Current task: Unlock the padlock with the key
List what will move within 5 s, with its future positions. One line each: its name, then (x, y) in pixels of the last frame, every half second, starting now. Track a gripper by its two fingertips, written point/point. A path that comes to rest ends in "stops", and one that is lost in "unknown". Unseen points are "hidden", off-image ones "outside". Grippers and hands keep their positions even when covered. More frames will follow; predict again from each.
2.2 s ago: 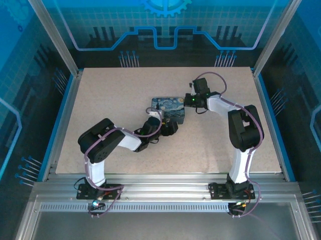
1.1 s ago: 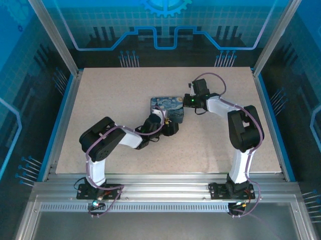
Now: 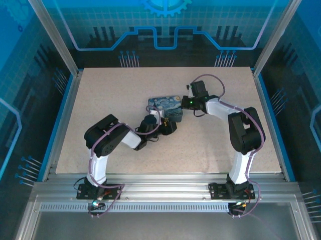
small blue padlock: hidden hidden (167, 123) (167, 123) (169, 122) (171, 120) (172, 120) (172, 119) (172, 118) stops
small metal key: hidden hidden (169, 127) (169, 126) (170, 125) (172, 123) (173, 123) (173, 122) (174, 121) stops
robot's left gripper: (170, 124)/(176, 124) (168, 124)/(171, 124) (167, 126)/(168, 126) (167, 126)/(167, 126) (168, 125)/(169, 125) (170, 123)/(171, 122) (171, 123)/(171, 122) (171, 122)/(171, 122) (172, 120)/(172, 119) stops
robot's right gripper: (183, 103)/(183, 103) (183, 104)/(183, 104) (183, 104)/(183, 104) (185, 105)/(186, 106) (191, 111)/(192, 111) (192, 118)/(192, 118) (184, 125)/(184, 125) (184, 124)/(184, 124) (179, 128)/(179, 128) (177, 125)/(177, 125) (177, 126)/(177, 126)

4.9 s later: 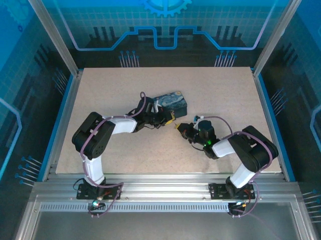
blue painted tin box: (170, 106) (170, 106) (170, 105) (169, 105) (169, 104) (169, 104) (167, 102) (167, 101) (163, 100) stops
small blue padlock: (174, 116) (174, 116) (174, 116) (173, 115) (173, 115) (173, 114) (172, 113) (171, 112) (168, 109) stops
small metal key: (175, 119) (175, 119) (175, 119) (175, 119) (175, 119) (175, 118) (173, 116) (173, 116) (170, 113) stops
robot's left gripper: (173, 119)/(173, 119) (173, 119)/(173, 119) (173, 119)/(173, 118) (173, 119)/(173, 118) (173, 118)/(173, 118) (172, 118)/(173, 117) (171, 116)/(172, 116) (171, 115)/(171, 114) (168, 111)/(169, 111) stops
robot's right gripper: (177, 126)/(177, 127) (176, 124)/(176, 124) (177, 124)/(177, 124) (177, 124)/(177, 124) (176, 123)/(176, 124) (176, 123)/(176, 123) (174, 121)/(174, 121) (173, 119)/(173, 119) (171, 115)/(171, 115) (169, 113)/(169, 113) (169, 113)/(169, 113)

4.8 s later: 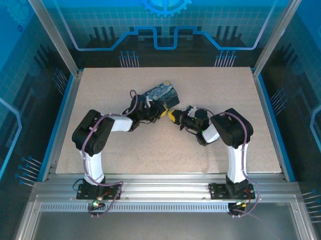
blue painted tin box: (161, 98) (163, 100) (170, 105) (169, 107) (169, 109) stops
small blue padlock: (166, 107) (168, 109) (172, 115) (170, 118) (170, 120) stops
small metal key: (169, 111) (170, 112) (174, 119) (172, 122) (171, 124) (171, 125) hidden hidden hidden hidden hidden
robot's left gripper: (167, 111)/(168, 110) (168, 112)/(169, 112) (172, 118)/(172, 118) (170, 121)/(170, 121) stops
robot's right gripper: (169, 113)/(169, 113) (169, 113)/(169, 115) (174, 118)/(176, 122) (182, 126)/(185, 129) (183, 132)/(187, 133) (178, 127)/(183, 127) (171, 124)/(176, 124) (169, 126)/(174, 124) (168, 126)/(173, 124) (170, 125)/(171, 125) (170, 125)/(170, 125)

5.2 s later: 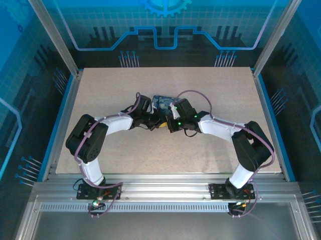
small blue padlock: (168, 120) (167, 120) (167, 120) (166, 119) (166, 119) (166, 119) (165, 119) (164, 119) (162, 119) stops
robot's left gripper: (167, 123)/(168, 122) (165, 125)/(168, 123) (161, 127)/(166, 123) (156, 125)/(162, 120) (152, 129)/(158, 123) (151, 129)/(157, 123) (151, 130)/(158, 122) (149, 132)/(159, 123) stops

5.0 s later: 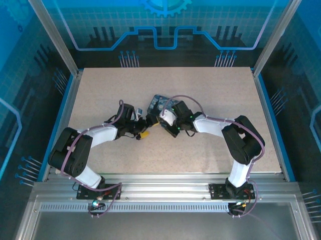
small blue padlock: (160, 121) (160, 121) (160, 119) (160, 119) (159, 119) (158, 119) (161, 121) (167, 122) (186, 117) (205, 114) (205, 118)
small metal key: hidden hidden hidden hidden hidden hidden hidden (161, 126) hidden (203, 116) (203, 121)
robot's left gripper: (148, 133)/(158, 123) (148, 132)/(158, 123) (148, 132)/(158, 123) (148, 132)/(158, 123) (148, 132)/(158, 123) (147, 131)/(156, 121) (140, 131)/(149, 121) (139, 131)/(148, 121) (139, 132)/(148, 122) (142, 133)/(151, 123) (142, 133)/(152, 123)
robot's right gripper: (167, 128)/(167, 128) (167, 127)/(167, 127) (166, 125)/(166, 125) (166, 125)/(166, 125) (164, 123)/(164, 123) (162, 123)/(162, 123) (161, 128)/(161, 128) (167, 126)/(167, 126) (187, 118)/(187, 117) (208, 115)/(208, 115) (206, 118)/(206, 118)

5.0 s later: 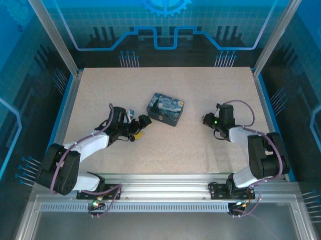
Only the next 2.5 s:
small metal key: (203, 121) (203, 126) stops
robot's left gripper: (142, 133)/(152, 123) (143, 133)/(152, 123) (138, 128)/(149, 119) (113, 108)/(130, 103) (99, 114)/(117, 111) (101, 114)/(118, 112)
robot's right gripper: (206, 118)/(206, 118) (206, 122)/(210, 125) (208, 119)/(222, 126) (219, 105)/(236, 112) (216, 111)/(234, 113) (210, 113)/(228, 112)

